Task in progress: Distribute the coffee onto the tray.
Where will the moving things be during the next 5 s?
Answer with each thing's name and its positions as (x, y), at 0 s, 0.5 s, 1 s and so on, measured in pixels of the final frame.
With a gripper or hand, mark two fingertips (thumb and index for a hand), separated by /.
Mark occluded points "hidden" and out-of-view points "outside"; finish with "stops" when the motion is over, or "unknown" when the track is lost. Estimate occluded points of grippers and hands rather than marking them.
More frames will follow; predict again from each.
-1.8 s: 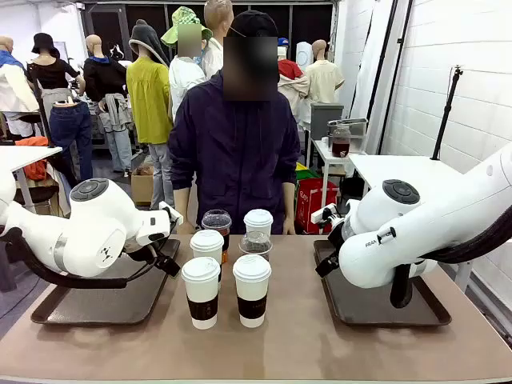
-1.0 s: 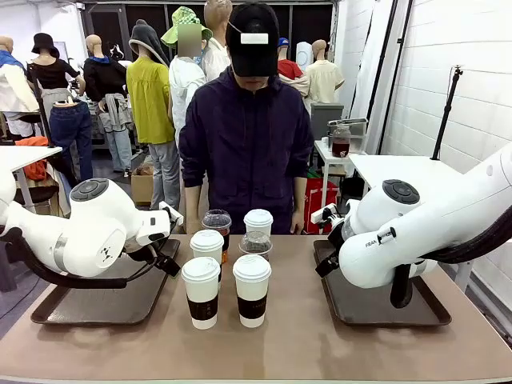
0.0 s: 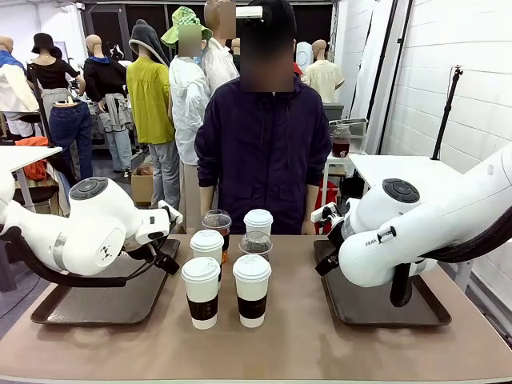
white paper coffee cup: (258, 235) (258, 235) (258, 235) (258, 235) (258, 235) (258, 235) (258, 235) (259, 231) (262, 207) (244, 187) (180, 196)
hand on the left: (210, 228)/(208, 238) (202, 228)/(198, 238) (210, 227)/(206, 237) (211, 227)/(207, 237) (212, 227)/(208, 237) (212, 227)/(209, 236) (213, 225)/(210, 234) (217, 219)/(214, 228) (235, 204)/(233, 212) (239, 174)/(238, 189) (188, 179)/(168, 197)
hand on the right: (303, 231)/(306, 240) (299, 230)/(302, 239) (298, 229)/(301, 238) (300, 229)/(303, 239) (302, 230)/(305, 240) (284, 219)/(289, 229) (267, 217)/(271, 229) (270, 234)/(267, 247) (263, 214)/(258, 224) (253, 193)/(250, 204) (268, 211)/(274, 228)
robot's left gripper: (179, 277)/(157, 262) (173, 246)/(151, 231) (172, 229)/(150, 214) (168, 212)/(147, 196) (158, 199)/(139, 184) (154, 197)/(135, 186) stops
robot's right gripper: (342, 258)/(319, 272) (341, 232)/(318, 247) (342, 216)/(322, 232) (347, 201)/(329, 215) (348, 187)/(333, 200) (344, 187)/(330, 198) (344, 187)/(330, 197) (346, 185)/(332, 196) (352, 182)/(346, 194) (345, 197)/(346, 214) (341, 207)/(340, 223)

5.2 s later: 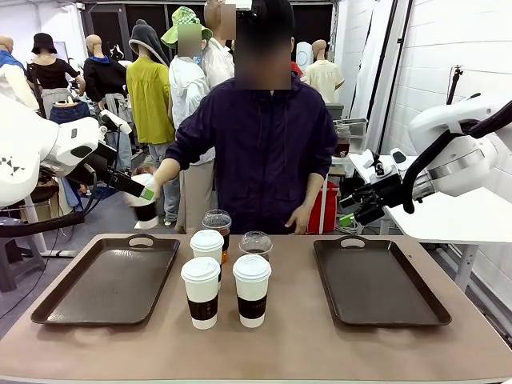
white paper coffee cup: (144, 202) (113, 232) stops
white paper coffee cup: (202, 293) (202, 293) (202, 293) (202, 293) (202, 293) (202, 293) (202, 293) (202, 293) (194, 269) (166, 204) (106, 231)
hand on the left: (155, 190)/(130, 197) (125, 225)/(99, 226) (150, 198)/(140, 210) (192, 212)/(185, 222) (222, 222)/(218, 231) (204, 226)/(199, 235) (193, 194)/(183, 201) (211, 243)/(191, 259) (210, 235)/(188, 250) (178, 171)/(158, 178) (123, 213)/(90, 210)
hand on the right: (286, 225)/(296, 234) (310, 226)/(314, 234) (313, 228)/(315, 238) (314, 228)/(317, 238) (314, 229)/(317, 238) (304, 231)/(307, 240) (302, 230)/(305, 239) (301, 226)/(304, 236) (303, 225)/(306, 235) stops
robot's right gripper: (341, 206)/(341, 222) (332, 218)/(332, 232) (314, 234)/(317, 251) (309, 241)/(311, 257) (308, 241)/(310, 257) (295, 248)/(295, 264) (280, 254)/(282, 270) (269, 252)/(270, 268) (265, 257)/(267, 273) (262, 258)/(263, 273) (256, 260)/(258, 275)

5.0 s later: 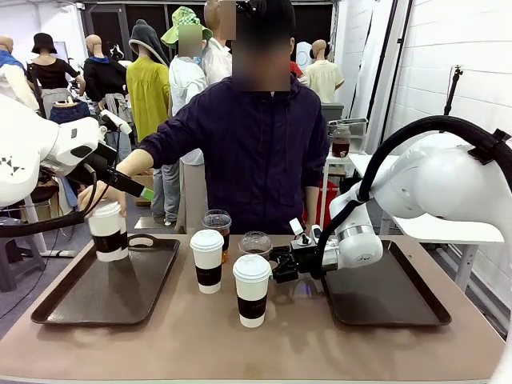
white paper coffee cup: (106, 231) (91, 254) stops
white paper coffee cup: (252, 290) (252, 290) (252, 290) (252, 290) (252, 290) (252, 290) (252, 290) (252, 290) (252, 290) (252, 290) (269, 267)
clear plastic iced coffee cup: (255, 261) (255, 261) (254, 261) (268, 250) (302, 226) (314, 230) (326, 234) (344, 246) (352, 266) (357, 278) (357, 278)
hand on the left: (123, 213)/(90, 210) (109, 237)/(74, 240) (148, 220)/(122, 222) (212, 201)/(206, 207) (226, 223)/(222, 233) (226, 223)/(222, 232) (225, 222)/(221, 232) (230, 213)/(226, 223) (246, 172)/(246, 184) (266, 253)/(247, 269) (282, 235)/(271, 247)
robot's right gripper: (256, 260)/(258, 275) (251, 261)/(253, 276) (249, 263)/(250, 274) (259, 252)/(259, 261) (297, 228)/(298, 237) (324, 234)/(326, 243) (324, 236)/(326, 245) (339, 248)/(341, 259) (347, 267)/(351, 279) (350, 278)/(355, 291) (350, 279)/(356, 291)

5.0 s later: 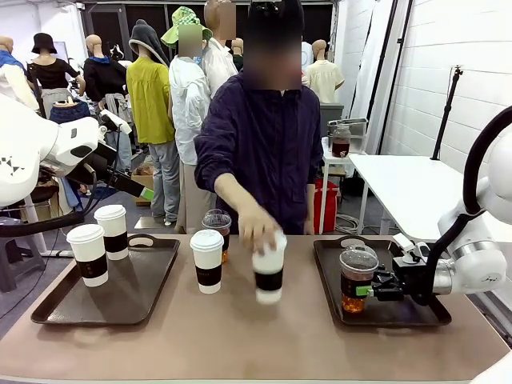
white paper coffee cup: (269, 267) (223, 162) (131, 210) (104, 240) (77, 269) (68, 276) stops
hand on the left: (282, 235)/(271, 247) (226, 134)/(216, 145) (150, 182)/(122, 186) (123, 215)/(89, 218) (96, 247)/(55, 251) (87, 256)/(44, 258) (148, 191)/(126, 189) (213, 217)/(208, 226) (221, 223)/(217, 233) stops
robot's right gripper: (350, 279)/(356, 291) (353, 278)/(362, 294) (366, 278)/(374, 293) (387, 282)/(394, 297) (387, 282)/(394, 296) (387, 282)/(394, 296) (391, 268)/(397, 283) (383, 243)/(386, 257) (367, 232)/(371, 247) (361, 229)/(365, 244) (357, 229)/(361, 243)

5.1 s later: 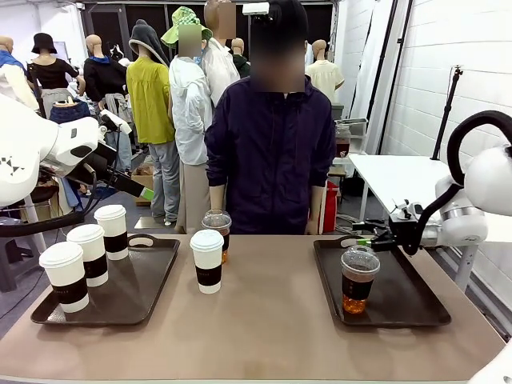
white paper coffee cup: (208, 261) (208, 261) (208, 261) (208, 261) (208, 261) (208, 261) (211, 254) (205, 209) (196, 160) (194, 177) (167, 197)
hand on the left: (222, 223)/(218, 233) (217, 224)/(213, 234) (210, 226)/(206, 235) (206, 226)/(202, 236) (200, 226)/(195, 235) (200, 219)/(196, 230) (202, 201)/(197, 212) (195, 166)/(187, 180) (190, 134)/(178, 154) (199, 154)/(180, 165) (180, 177)/(152, 179)
hand on the right: (306, 230)/(310, 238) (303, 228)/(307, 237) (297, 227)/(301, 236) (295, 199)/(300, 206) (262, 191)/(261, 201) (217, 226)/(210, 241) (218, 222)/(207, 243) (208, 180)/(200, 196) (193, 135)/(186, 144) (211, 165)/(202, 178) (266, 211)/(270, 228)
robot's right gripper: (352, 228)/(357, 243) (329, 224)/(334, 238) (310, 227)/(316, 239) (294, 228)/(298, 239) (276, 232)/(280, 243) (266, 231)/(270, 242) (284, 229)/(287, 240) (288, 230)/(291, 240) (288, 230)/(291, 240) (284, 229)/(287, 240) (267, 227)/(269, 236)

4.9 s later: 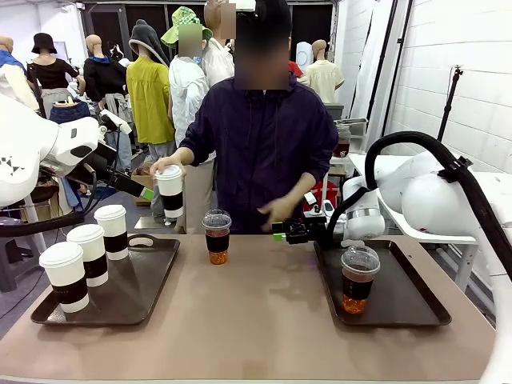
white paper coffee cup: (170, 191) (154, 218) (145, 234) stops
hand on the left: (183, 171)/(155, 174) (169, 201)/(141, 199) (160, 219)/(132, 214) (172, 211)/(150, 204) (210, 210)/(194, 212) (215, 220)/(211, 229) (211, 222)/(207, 232) (208, 224)/(204, 233) stops
hand on the right: (259, 210)/(263, 228) (293, 216)/(296, 228) (315, 220)/(318, 230) (319, 221)/(322, 230) outside outside outside outside outside outside outside
robot's right gripper: (271, 227)/(272, 237) (256, 227)/(257, 237) (254, 227)/(255, 236) (252, 228)/(253, 237) (241, 231)/(241, 240) (236, 228)/(235, 238) (228, 230)/(227, 239) (227, 231)/(225, 241) (221, 234)/(220, 244) (215, 235)/(214, 244) (211, 237)/(211, 245)

